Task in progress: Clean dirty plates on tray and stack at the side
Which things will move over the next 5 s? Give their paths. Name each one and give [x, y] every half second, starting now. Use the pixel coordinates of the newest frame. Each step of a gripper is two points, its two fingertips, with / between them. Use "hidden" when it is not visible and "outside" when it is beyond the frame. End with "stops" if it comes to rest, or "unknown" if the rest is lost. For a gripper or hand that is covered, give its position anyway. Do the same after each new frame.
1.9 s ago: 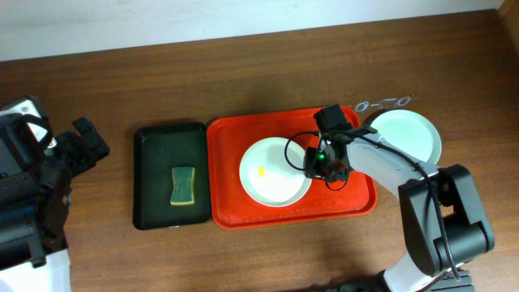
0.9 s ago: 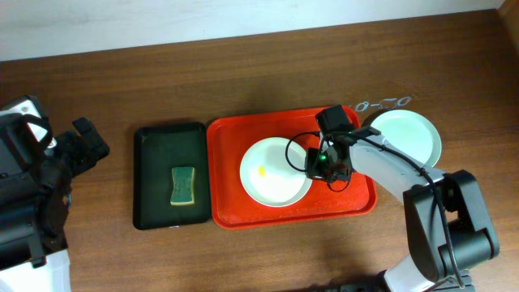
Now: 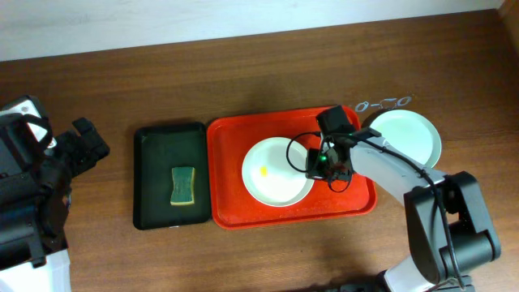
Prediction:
green and yellow sponge: [182, 186] [182, 186] [182, 186] [182, 186] [182, 186] [182, 184] [179, 176] [176, 171] stops
robot's left gripper: [43, 152]/[91, 126] [63, 158]/[108, 134] [158, 177]/[187, 172] [169, 163]/[198, 160] [173, 182]/[195, 180] [173, 187]/[194, 186] [184, 187]/[184, 187] [176, 166]/[176, 166] stops

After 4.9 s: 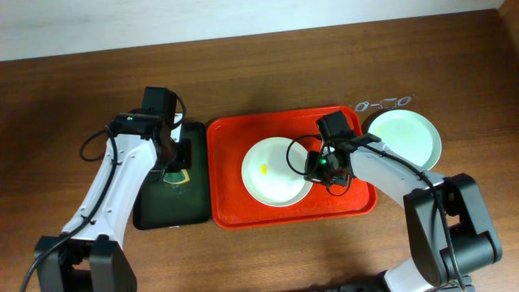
white plate: [277, 172] [278, 172] [278, 173] [278, 173] [272, 174] [272, 174] [268, 175] [261, 176] stops
green and yellow sponge: [176, 170] [176, 170] [176, 170] [176, 170] [176, 170] [178, 164] [191, 158] [217, 154] [230, 163] [242, 172] [244, 173]
robot's left gripper: [177, 165]/[177, 165] [176, 165]/[176, 165] [177, 165]/[177, 165] [177, 165]/[177, 165] [177, 165]/[177, 165] [174, 158]/[174, 158] [176, 160]/[176, 160] [228, 155]/[228, 155] [242, 170]/[242, 170] [248, 173]/[248, 173] [271, 176]/[271, 176]
robot's right gripper: [311, 177]/[311, 177] [306, 171]/[315, 173] [312, 173]/[312, 173] [312, 179]/[312, 179] [306, 181]/[306, 181] [306, 181]/[306, 181] [304, 181]/[304, 181] [295, 181]/[295, 181] stops

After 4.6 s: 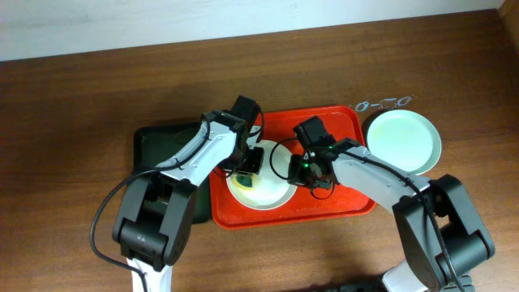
green and yellow sponge: [245, 174] [244, 173] [243, 171] [242, 170] [257, 178] [245, 171] [242, 172] [259, 168] [251, 160] [252, 163] [253, 167]
robot's left gripper: [252, 174]/[252, 174] [270, 169]/[270, 169] [250, 157]/[250, 157] [243, 169]/[243, 169] [262, 180]/[262, 180] [245, 167]/[245, 167] [242, 172]/[242, 172] [265, 172]/[265, 172] [248, 167]/[248, 167] [249, 172]/[249, 172] [242, 172]/[242, 172]

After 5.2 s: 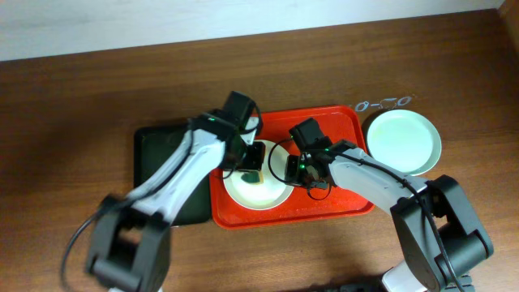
white plate: [259, 174] [259, 174] [259, 174] [259, 174] [259, 172] [242, 163] [200, 162] [180, 160] [167, 166] [162, 156] [163, 159]
green and yellow sponge: [253, 168] [221, 175] [188, 182] [175, 185] [175, 185] [175, 185] [175, 185] [175, 185] hidden hidden hidden
robot's left gripper: [255, 168]/[255, 168] [168, 161]/[168, 161] [167, 187]/[181, 187] [113, 127]/[157, 112] [99, 128]/[143, 109] stops
robot's right gripper: [293, 179]/[293, 179] [293, 179]/[293, 179] [293, 179]/[293, 179] [290, 179]/[297, 180] [293, 178]/[294, 178] [283, 163]/[283, 163] [234, 152]/[235, 152] [221, 153]/[221, 153] [185, 148]/[185, 148] [175, 139]/[175, 139] [180, 144]/[180, 143]

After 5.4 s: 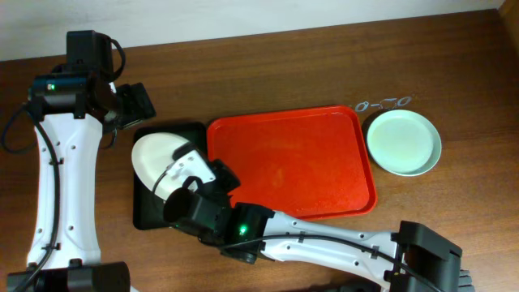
white plate: [167, 168] [188, 161] [237, 129] [336, 136] [398, 140] [402, 140] stops
robot's right gripper: [201, 153]/[202, 153] [227, 151]/[227, 151] [275, 128]/[275, 128] [383, 143]/[383, 143] [436, 169]/[436, 169] [418, 149]/[445, 175] [371, 150]/[408, 158] [371, 150]/[408, 158] [376, 141]/[415, 148] [365, 137]/[413, 132] [364, 163]/[413, 152]

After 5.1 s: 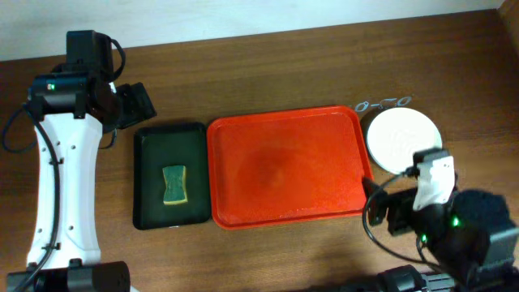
robot's left gripper: [100, 128]/[144, 109] [100, 128]/[144, 109] [100, 128]/[144, 109] [100, 128]/[144, 109] [100, 128]/[144, 109] [100, 128]/[144, 109] [100, 128]/[144, 109] [81, 128]/[129, 105] [21, 179]/[82, 148] [24, 267]/[87, 237] [49, 274]/[107, 245]
robot's right gripper: [364, 178]/[412, 165] [376, 185]/[427, 171] [363, 164]/[412, 148] [339, 176]/[378, 165] stops

